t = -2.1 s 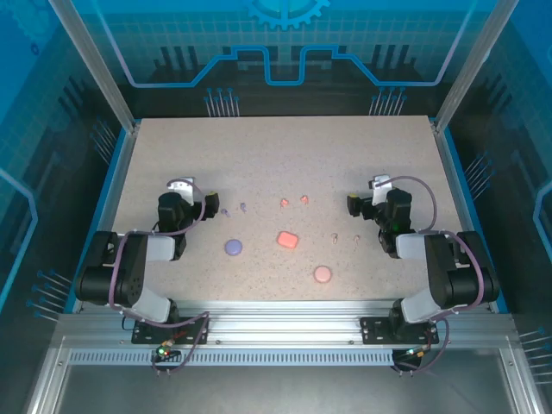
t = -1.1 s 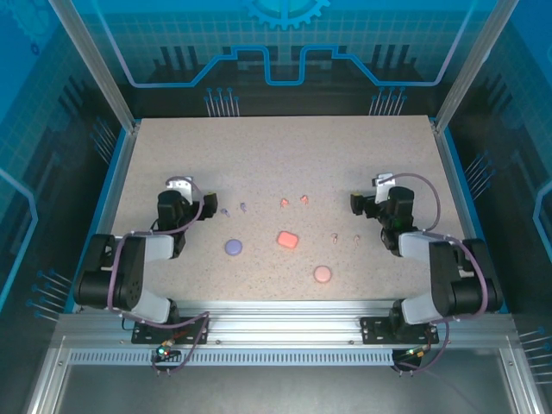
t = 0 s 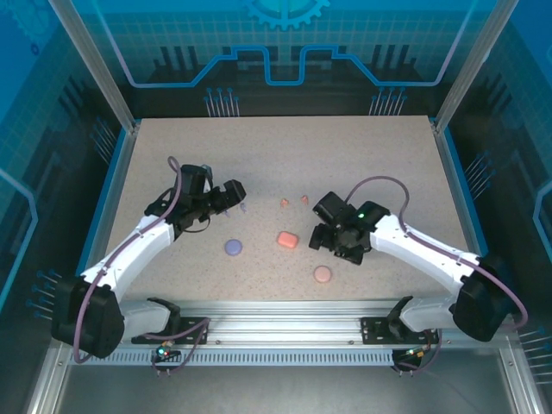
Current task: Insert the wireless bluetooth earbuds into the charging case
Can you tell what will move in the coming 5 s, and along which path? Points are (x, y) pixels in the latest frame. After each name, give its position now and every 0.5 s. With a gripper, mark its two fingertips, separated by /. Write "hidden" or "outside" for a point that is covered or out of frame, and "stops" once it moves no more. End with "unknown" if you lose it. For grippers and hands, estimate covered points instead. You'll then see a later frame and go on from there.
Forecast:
round pink charging case: (323, 274) (323, 274) (323, 274) (323, 274) (323, 274) (324, 261) (317, 219) (301, 202) (291, 193) stops
robot's left gripper: (217, 205)/(241, 192) (225, 203)/(248, 187) (230, 204)/(253, 189) (231, 205)/(254, 189) (232, 206)/(255, 190) (239, 206)/(258, 193) (261, 205)/(278, 196) (280, 211)/(293, 206) (282, 202)/(292, 198) (284, 196)/(291, 193) (288, 196)/(294, 193)
robot's right gripper: (319, 244)/(346, 255) (316, 265)/(340, 276) (312, 268)/(334, 278) (313, 270)/(331, 279) (316, 271)/(331, 279) (322, 262)/(334, 270) (312, 210)/(322, 220) (293, 191)/(302, 201) (286, 188)/(295, 199) stops

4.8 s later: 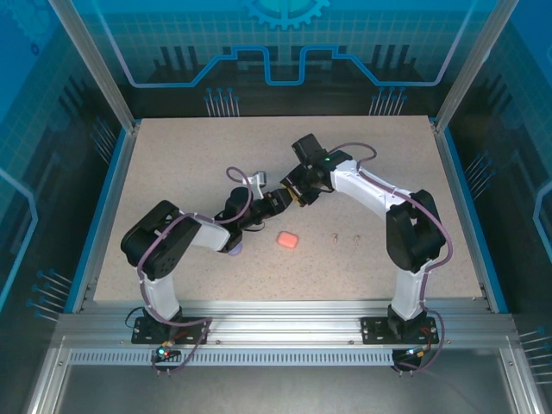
robot's right gripper: (286, 188)/(295, 199) (286, 188)/(294, 199) (297, 166)/(313, 187) (319, 183)/(336, 191) (296, 193)/(310, 195) (310, 197)/(322, 202) (311, 186)/(319, 189) (306, 188)/(312, 190) (305, 192)/(310, 193) stops

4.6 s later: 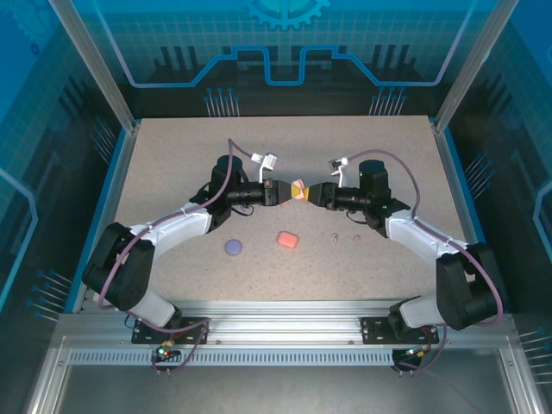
round pink charging case: (296, 190) (297, 189) (298, 189) (303, 182) (303, 182) (302, 184) (302, 185) (302, 185) (297, 185) (286, 183) (276, 174)
robot's left gripper: (296, 192)/(298, 192) (297, 192)/(299, 192) (295, 194)/(301, 193) (279, 172)/(295, 176) (288, 183)/(299, 186) (292, 187)/(299, 188) (296, 187)/(302, 187) (299, 189)/(302, 189) (300, 189)/(301, 189) (285, 187)/(287, 188) (276, 178)/(279, 181)
robot's right gripper: (303, 193)/(307, 194) (302, 191)/(305, 192) (303, 190)/(303, 190) (311, 175)/(311, 175) (310, 182)/(310, 182) (308, 183)/(308, 183) (308, 183)/(308, 183) (307, 183)/(307, 183) (307, 182)/(314, 179) (325, 197)/(343, 200) (328, 222)/(349, 225)

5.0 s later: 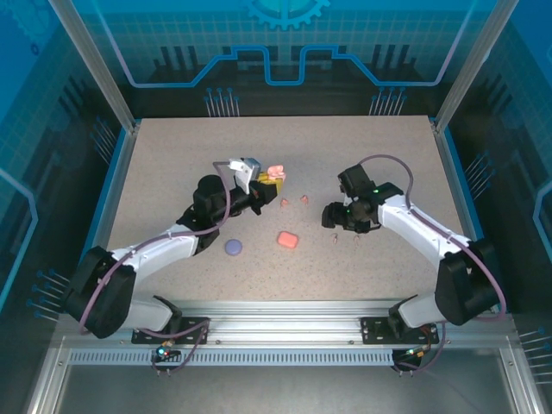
round pink charging case: (276, 174) (272, 163) (269, 152) (268, 147) (269, 147) (271, 149) (274, 152) (278, 154) (287, 155) (302, 153) (304, 153)
first pale pink earbud: (335, 238) (335, 238) (335, 238) (335, 238) (335, 238) hidden hidden hidden hidden hidden (307, 151)
robot's left gripper: (276, 178)/(279, 180) (266, 152)/(270, 155) (269, 151)/(273, 155) (269, 151)/(273, 154) (271, 151)/(274, 154) (272, 152)/(276, 155) (275, 154)/(279, 157) (280, 157)/(283, 161) (290, 159)/(293, 164) (304, 157)/(307, 162) (306, 156)/(310, 161)
robot's right gripper: (328, 222)/(349, 226) (330, 236)/(344, 238) (331, 233)/(342, 234) (330, 234)/(340, 234) (330, 235)/(339, 235) (330, 236)/(338, 236) (331, 236)/(335, 236) (332, 215)/(335, 215) (337, 143)/(341, 143) (318, 141)/(321, 139) (311, 146)/(314, 143)

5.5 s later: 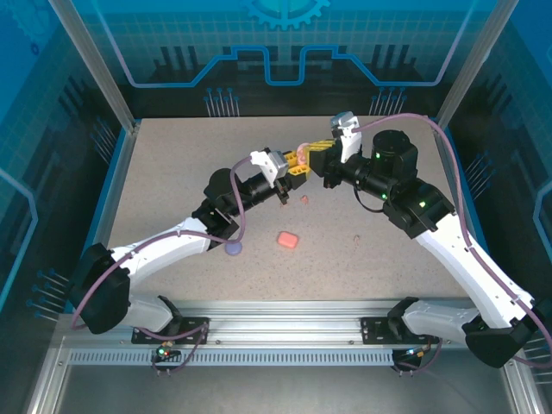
round pink charging case: (304, 154) (305, 155) (306, 156) (304, 158) (299, 158) (295, 161) stops
first pale pink earbud: (304, 154) (304, 154) hidden hidden (297, 160) (292, 163) stops
robot's left gripper: (307, 158)/(310, 162) (307, 159)/(311, 164) (307, 160)/(311, 165) (306, 159)/(310, 163) (301, 161)/(304, 165) (296, 164)/(299, 169) stops
robot's right gripper: (308, 149)/(310, 148) (307, 152)/(309, 150) (300, 159)/(310, 152) (355, 132)/(378, 134) (357, 223)/(374, 231) (355, 236)/(366, 241) (352, 234)/(361, 237) (352, 234)/(361, 237) stops

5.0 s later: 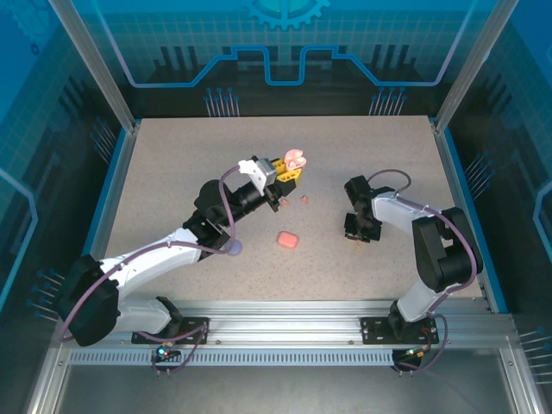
round pink charging case: (294, 160) (294, 161) (295, 161) (298, 159) (303, 156) (306, 155) stops
first pale pink earbud: (292, 162) (292, 163) (292, 163) (295, 160) (300, 158) stops
second pale pink earbud: (357, 241) (354, 236) hidden hidden hidden (315, 153) (313, 154) stops
robot's left gripper: (295, 164)/(299, 168) (295, 165)/(299, 169) (296, 165)/(299, 170) (298, 162)/(301, 167) (305, 159)/(308, 163) stops
robot's right gripper: (355, 237)/(359, 238) (352, 232)/(354, 233) (347, 201)/(348, 201) (350, 143)/(351, 142) (336, 132)/(338, 132) (318, 147)/(319, 146) (316, 148)/(317, 147) (315, 151)/(316, 150) (318, 154)/(319, 153) (316, 156)/(320, 154) (319, 151)/(335, 146)

